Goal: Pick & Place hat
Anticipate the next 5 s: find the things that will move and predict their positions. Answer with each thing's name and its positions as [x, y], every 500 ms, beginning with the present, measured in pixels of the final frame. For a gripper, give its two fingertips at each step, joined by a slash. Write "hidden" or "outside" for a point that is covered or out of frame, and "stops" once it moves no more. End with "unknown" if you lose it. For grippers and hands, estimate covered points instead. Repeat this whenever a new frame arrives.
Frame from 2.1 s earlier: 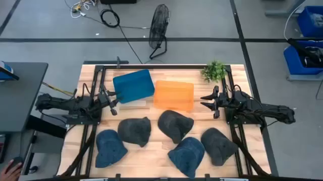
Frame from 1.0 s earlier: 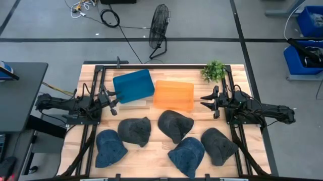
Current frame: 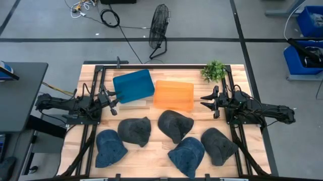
robot's left gripper: [122, 91]/[124, 95] [122, 91]/[124, 95] [122, 91]/[124, 95] [122, 91]/[124, 95] [122, 91]/[124, 95] [122, 91]/[124, 95] [122, 91]/[124, 95] [122, 91]/[124, 95] [121, 90]/[123, 94] [116, 86]/[118, 90] [119, 85]/[120, 89]
robot's right gripper: [200, 103]/[200, 98] [200, 103]/[200, 98] [200, 103]/[200, 98] [200, 103]/[200, 98] [200, 103]/[200, 98] [200, 103]/[200, 98] [200, 101]/[201, 96] [200, 100]/[200, 97] [204, 98]/[203, 94] [203, 101]/[202, 95] [179, 115]/[178, 110]

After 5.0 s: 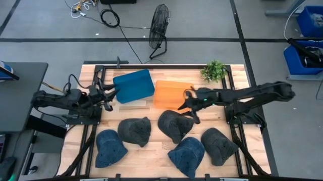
black cap: [175, 125] [175, 126] [174, 127] [168, 123] [173, 98] [176, 93] stops
robot's left gripper: [119, 85]/[120, 89] [124, 88]/[126, 92] [125, 88]/[127, 92] [125, 88]/[127, 92] [125, 88]/[127, 92] [125, 89]/[127, 93] [125, 89]/[127, 93] [125, 89]/[127, 93] [125, 89]/[127, 93] [126, 90]/[127, 93] [132, 101]/[133, 105]
robot's right gripper: [179, 115]/[178, 110] [178, 123]/[175, 117] [177, 120]/[176, 118] [170, 114]/[170, 114] [175, 87]/[175, 87] [176, 87]/[176, 86] [176, 90]/[175, 89] [176, 89]/[175, 87] [176, 87]/[173, 84] [176, 93]/[173, 89] [180, 111]/[177, 107]

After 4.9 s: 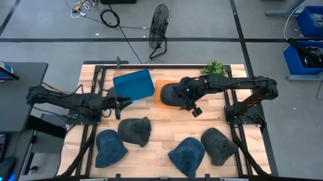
dark gray cap: [135, 131] [135, 131] [135, 131] [135, 129] [135, 129] [135, 129] [146, 119] [166, 94] [170, 93] stops
robot's left gripper: [131, 99]/[132, 102] [138, 116]/[138, 120] [138, 123]/[139, 126] [142, 120]/[142, 124] [140, 113]/[139, 121] [140, 118]/[140, 121] [150, 109]/[150, 110] [164, 85]/[164, 85] [172, 85]/[172, 85] [169, 84]/[170, 86] [166, 78]/[167, 83]
robot's right gripper: [180, 110]/[177, 105] [180, 112]/[177, 107] [180, 112]/[177, 107] [179, 112]/[177, 107] [178, 111]/[176, 107] [178, 111]/[176, 107] [180, 112]/[178, 107] [187, 118]/[186, 113] [190, 121]/[188, 116] [189, 119]/[188, 114] [186, 118]/[185, 114]

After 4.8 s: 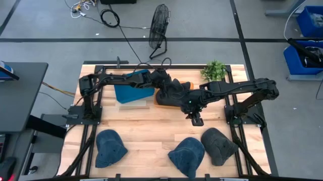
dark gray cap: [219, 146] [219, 146] [219, 146] [219, 146] [219, 146] [215, 148] [207, 130] [193, 111] [177, 93] [175, 93] [175, 94]
robot's left gripper: [170, 81]/[171, 87] [155, 74]/[156, 79] [149, 76]/[150, 80] [149, 76]/[150, 80] [149, 76]/[150, 80] [149, 76]/[150, 80] [149, 76]/[150, 80] [146, 73]/[147, 78] [142, 71]/[143, 75] stops
robot's right gripper: [187, 119]/[185, 114] [199, 122]/[199, 118] [216, 135]/[217, 131] [221, 144]/[222, 138] [220, 144]/[221, 139] [217, 143]/[217, 142] [215, 131]/[215, 131] [191, 93]/[191, 93] [176, 81]/[176, 81] [171, 90]/[171, 90] [170, 88]/[169, 87]

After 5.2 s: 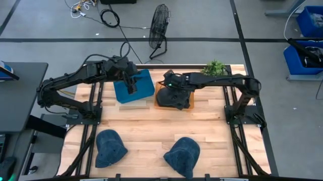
blue denim cap: [183, 156] [183, 156] [183, 156] [183, 156] [183, 156] [184, 156] [180, 144] [168, 116] [159, 99] [155, 94] [154, 93]
robot's left gripper: [140, 73]/[142, 77] [138, 76]/[139, 80] [137, 76]/[139, 80] [138, 76]/[139, 80] [138, 76]/[140, 79] [138, 76]/[140, 79] [138, 76]/[140, 79] [141, 84]/[141, 87] [143, 82]/[143, 86] [147, 85]/[148, 89] [148, 85]/[148, 89]
robot's right gripper: [171, 87]/[169, 84] [175, 106]/[174, 103] [179, 140]/[177, 136] [181, 149]/[179, 146] [179, 150]/[178, 147] [181, 151]/[180, 148] [179, 148]/[179, 148] [165, 117]/[165, 117] [156, 92]/[156, 92] [151, 88]/[151, 88] [151, 87]/[151, 87]

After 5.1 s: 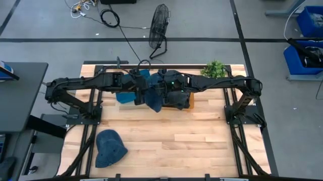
blue denim cap: [154, 93] [151, 89] [139, 78] [130, 80] [130, 85] [133, 87] stops
robot's left gripper: [147, 84]/[147, 88] [145, 85]/[145, 85] [135, 74]/[135, 75] [127, 75]/[127, 75] [128, 81]/[128, 81] [130, 77]/[130, 80] [132, 79]/[132, 84] [128, 93]/[128, 98] [115, 123]/[115, 128] [113, 139]/[114, 144] [110, 148]/[112, 153]
robot's right gripper: [151, 87]/[151, 87] [151, 87]/[151, 86] [157, 96]/[156, 91] [162, 101]/[161, 96] [162, 101]/[161, 97] stops

